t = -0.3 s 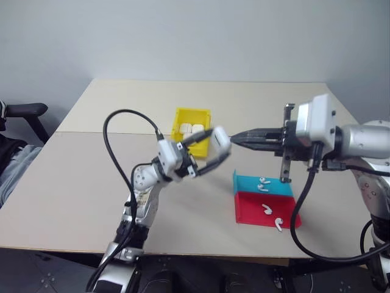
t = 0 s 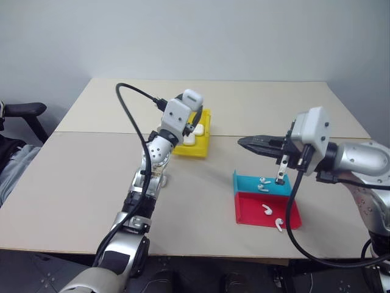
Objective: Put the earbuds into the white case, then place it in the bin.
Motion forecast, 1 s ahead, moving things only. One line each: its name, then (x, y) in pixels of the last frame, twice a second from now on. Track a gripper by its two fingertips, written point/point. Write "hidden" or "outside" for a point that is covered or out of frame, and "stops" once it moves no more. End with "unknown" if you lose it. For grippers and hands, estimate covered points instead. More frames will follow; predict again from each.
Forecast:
white earbud case: (193, 100) hidden (181, 144)
left gripper: (185, 93)/(202, 107) (182, 125)/(202, 134) (166, 145)/(179, 170)
right gripper: (238, 140)/(238, 143) (242, 147)/(241, 150) (285, 177)/(284, 179)

